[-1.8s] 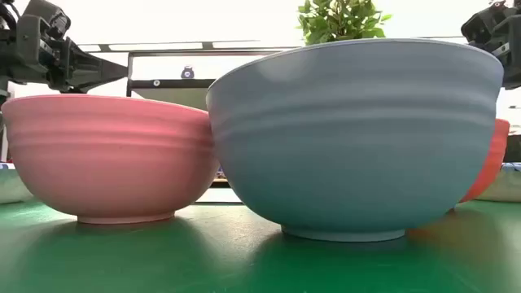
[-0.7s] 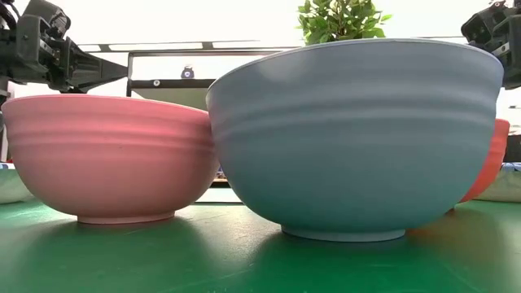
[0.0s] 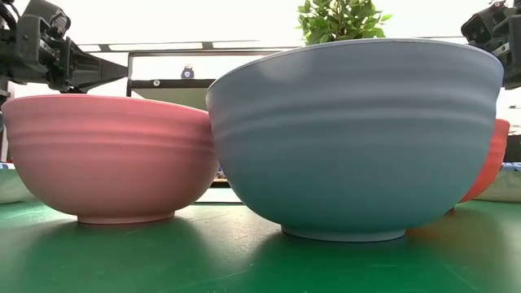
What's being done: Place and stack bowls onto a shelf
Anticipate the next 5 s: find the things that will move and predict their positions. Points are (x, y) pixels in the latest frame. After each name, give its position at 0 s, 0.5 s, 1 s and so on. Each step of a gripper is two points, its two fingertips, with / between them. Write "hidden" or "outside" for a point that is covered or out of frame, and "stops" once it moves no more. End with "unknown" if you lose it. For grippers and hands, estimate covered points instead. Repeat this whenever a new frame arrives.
robot's left gripper: (127, 72)/(126, 71) (127, 72)/(126, 71) (127, 63)/(126, 61) (127, 48)/(125, 45) (126, 21)/(124, 17) outside (91, 60)/(91, 58) (82, 116)/(74, 116) (105, 151)/(103, 154) (101, 166)/(99, 169) (95, 176)/(95, 177)
robot's right gripper: (409, 95)/(409, 95) (409, 95)/(409, 95) (407, 80)/(407, 80) (404, 47)/(404, 47) (399, 48)/(399, 48) (387, 3)/(387, 3) (388, 13)/(388, 13) (390, 36)/(390, 36) stops

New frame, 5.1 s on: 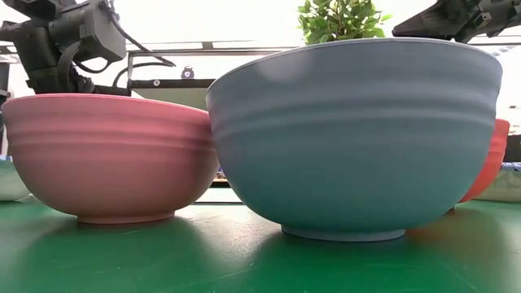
white paper bowl: hidden hidden (150, 55) (209, 52) hidden hidden hidden hidden hidden hidden hidden
robot's left gripper: (95, 175)/(95, 175) (114, 121)/(114, 121) (154, 35)/(154, 35) (217, 20)/(217, 20) (230, 77)/(230, 78) (239, 85)/(241, 88) (236, 78)/(239, 82) (226, 7)/outside outside outside outside
robot's right gripper: (390, 38)/(390, 38) (391, 38)/(391, 38) (391, 38)/(391, 38) (392, 45)/(392, 45) (394, 58)/(394, 58) (393, 57)/(393, 57) (393, 37)/(393, 37) (390, 14)/(390, 14) (372, 27)/(372, 27) (377, 71)/(377, 71) (362, 68)/(362, 68)

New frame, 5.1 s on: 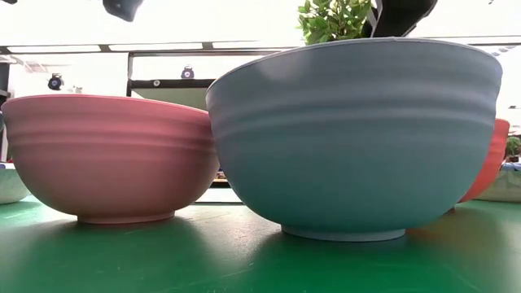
blue bowl: (355, 140) (355, 140) (355, 140) (349, 136) (339, 129) (336, 125) stops
red bowl: (436, 160) (436, 160) (436, 160) (436, 160) hidden hidden hidden (260, 8) hidden hidden hidden
robot's right gripper: (362, 72)/(362, 72) (367, 102)/(367, 103) (361, 143)/(355, 141) (358, 165)/(353, 163) (358, 147)/(358, 147) (363, 57)/(363, 57) (322, 24)/(322, 24) (280, 34)/(280, 34) (266, 54)/(266, 54) (263, 71)/(263, 71) (254, 65)/(260, 68)

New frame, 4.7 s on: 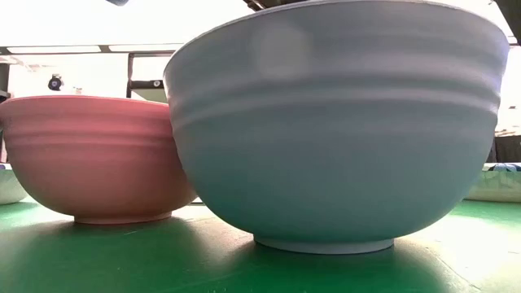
blue-rimmed paper bowl: (10, 183) (10, 183) (10, 183) (10, 183) (10, 183) (10, 183) (10, 183) (10, 182) (10, 175) (11, 162) (56, 65)
robot's left gripper: outside outside outside (163, 2)/outside (33, 93)/(31, 86) outside outside outside outside outside outside
robot's right gripper: (257, 69)/(259, 70) (256, 51)/(262, 55) outside (353, 5)/(352, 10) (362, 2)/(360, 8) (358, 15)/(356, 20) (356, 26)/(355, 30) stops

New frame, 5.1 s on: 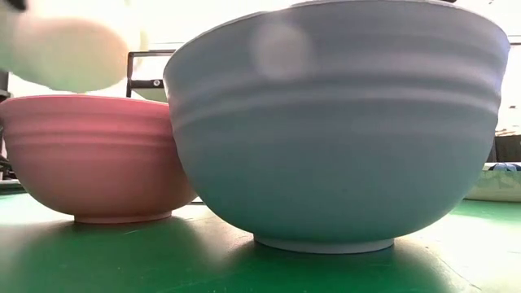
blue-rimmed paper bowl: (67, 42) (164, 31) (222, 50) hidden hidden hidden hidden hidden hidden hidden hidden
robot's left gripper: (22, 10)/(22, 10) (129, 2)/(129, 2) (183, 49)/(183, 49) (210, 69)/(210, 69) (212, 82)/(210, 83) (212, 58)/(209, 59) (197, 48)/(196, 46) (197, 41)/(197, 38) (187, 51)/(187, 48) (177, 43)/(176, 39) (172, 25)/(170, 19)
robot's right gripper: (356, 25)/(355, 30) (360, 26)/(357, 30) (346, 42)/(344, 44) (342, 48)/(341, 49) (342, 48)/(341, 49) (342, 47)/(341, 49) (339, 42)/(340, 45) (342, 28)/(342, 30) (362, 48)/(363, 49) (394, 72)/(396, 77) (385, 45)/(383, 68)

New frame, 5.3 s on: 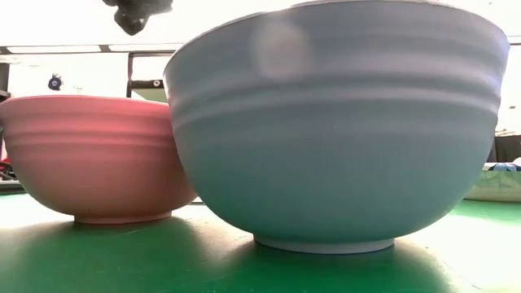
blue bowl: (336, 125) (336, 125) hidden hidden hidden hidden hidden (241, 18) (238, 32) (237, 38) (232, 38)
robot's left gripper: (173, 11)/(170, 4) outside outside (158, 0)/outside (158, 0)/outside (158, 0)/outside (158, 1)/outside (147, 24)/(146, 21) stops
robot's right gripper: (380, 63)/(376, 85) (322, 125)/(322, 134) (301, 160)/(305, 165) (303, 161)/(304, 161) outside outside outside (267, 38)/(268, 38) (261, 57)/(261, 57) (260, 60)/(261, 61) (255, 63)/(255, 63)

